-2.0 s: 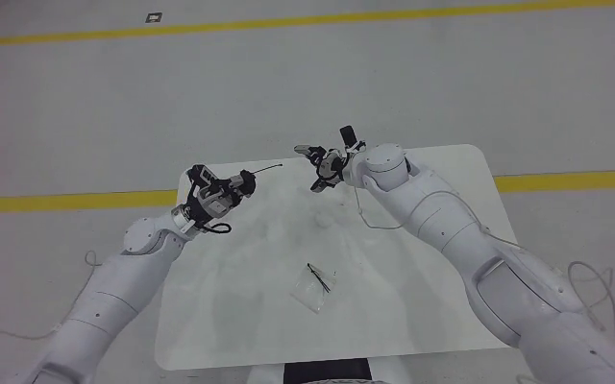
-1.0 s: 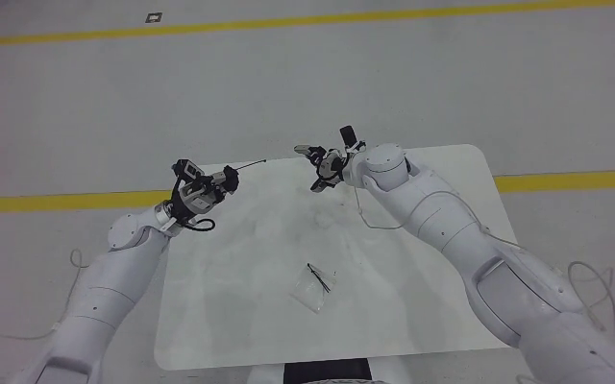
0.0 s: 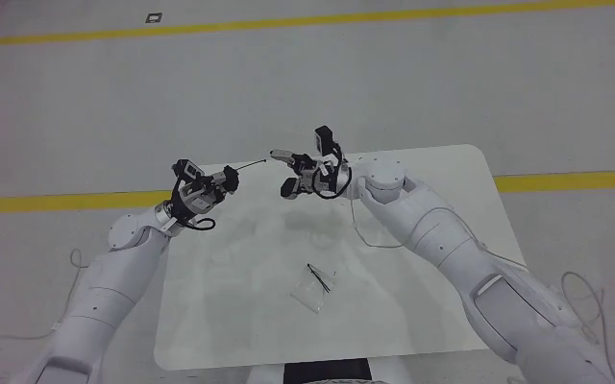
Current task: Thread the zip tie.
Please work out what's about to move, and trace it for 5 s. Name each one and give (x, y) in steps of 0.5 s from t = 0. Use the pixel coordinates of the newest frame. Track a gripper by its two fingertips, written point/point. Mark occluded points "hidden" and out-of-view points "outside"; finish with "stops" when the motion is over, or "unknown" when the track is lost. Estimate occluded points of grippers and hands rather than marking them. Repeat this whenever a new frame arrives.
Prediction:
black zip tie: (244, 166) (244, 166) (244, 171) (243, 181) (244, 185) (250, 188) stops
robot's left gripper: (236, 172)/(236, 172) (236, 172)/(236, 172) (238, 173)/(237, 173) (234, 186)/(234, 186) (236, 190)/(236, 189) (241, 192)/(241, 192) stops
robot's right gripper: (272, 150)/(283, 190) (274, 158)/(278, 197) (274, 158)/(278, 197) (274, 158)/(278, 197) (274, 158)/(278, 197) (269, 159)/(272, 198) (270, 159)/(274, 198) (271, 164)/(276, 198) (265, 176)/(268, 193) (265, 181)/(268, 191) (267, 187)/(268, 188)

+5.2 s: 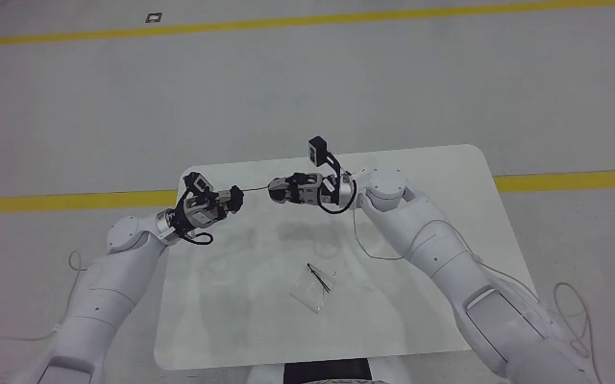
black zip tie: (251, 189) (251, 189) (251, 189) (253, 191) (253, 194) (249, 195) (247, 196) (246, 198) (245, 200) (248, 201) (252, 200)
robot's left gripper: (242, 193)/(242, 193) (242, 193)/(242, 193) (242, 193)/(242, 193) (242, 193)/(242, 193) (249, 209)/(225, 179) (249, 217)/(225, 183) (254, 215)/(230, 183) (254, 212)/(227, 181) (257, 211)/(233, 181) (259, 213)/(237, 183) (259, 214)/(240, 185)
robot's right gripper: (267, 186)/(268, 187) (268, 182)/(269, 187) (269, 184)/(270, 187) (269, 186)/(270, 187) (268, 187)/(268, 188) (264, 189)/(264, 189) (260, 189)/(260, 190) (258, 190)/(258, 191) (259, 194)/(259, 194) (262, 198)/(262, 198) (266, 195)/(266, 196)

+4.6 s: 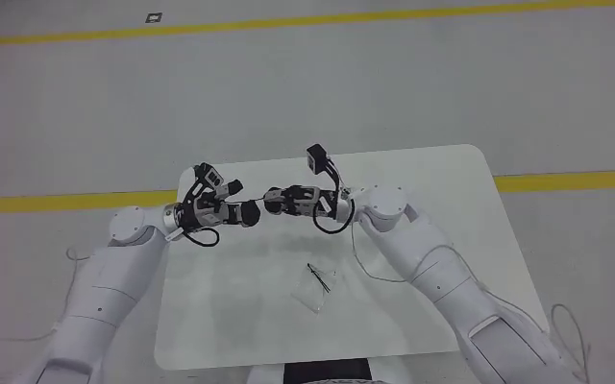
robot's left gripper: (259, 214)/(237, 184) (258, 213)/(238, 184) (258, 217)/(240, 187) (256, 215)/(237, 185) (256, 218)/(239, 189) (260, 213)/(254, 201) (260, 213)/(254, 201) stops

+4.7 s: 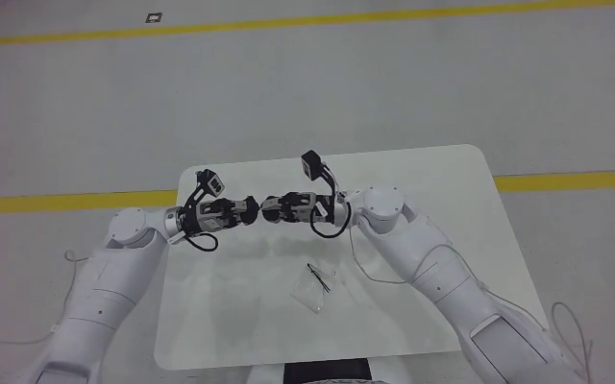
black zip tie: (246, 208) (244, 209) (241, 210) (226, 194) (220, 191) stops
robot's left gripper: (258, 207)/(258, 206) (255, 204)/(255, 204) (255, 207)/(255, 206) (239, 188)/(239, 188) (234, 185)/(233, 185) stops
robot's right gripper: (261, 206)/(261, 207) (263, 195)/(267, 203) (280, 172)/(291, 203) (280, 172)/(291, 203) (280, 172)/(293, 202) (291, 221)/(329, 232) (288, 236)/(329, 240) (284, 268)/(327, 264) (279, 283)/(324, 270) (278, 297)/(322, 272) (280, 306)/(322, 274)

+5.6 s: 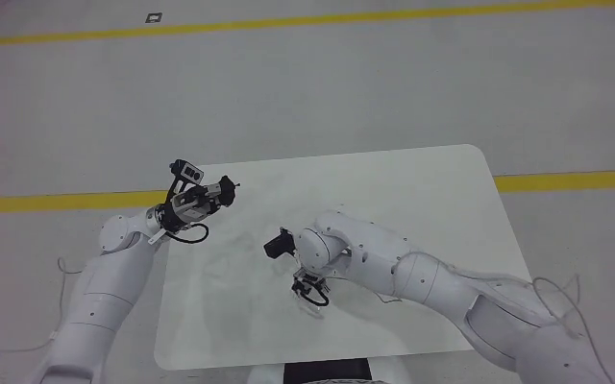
robot's right gripper: (295, 298)/(315, 281) (313, 281)/(313, 281) (315, 278)/(315, 277) (314, 278)/(314, 277) (320, 272)/(320, 271) (316, 275)/(316, 274) (321, 270)/(321, 269) (321, 272)/(325, 269) (320, 278)/(331, 269) (324, 272)/(324, 271) (326, 269)/(326, 268)

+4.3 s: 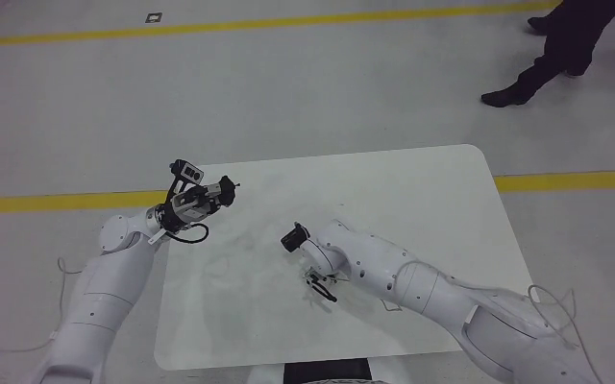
robot's right gripper: (324, 274)/(324, 273) (325, 270)/(326, 270) (322, 267)/(323, 267) (322, 267)/(322, 266) (327, 264)/(328, 264) (328, 264)/(329, 263) (320, 272)/(337, 257) (328, 265)/(329, 264) (324, 269)/(332, 262) (324, 271)/(332, 265) (328, 267)/(328, 266)

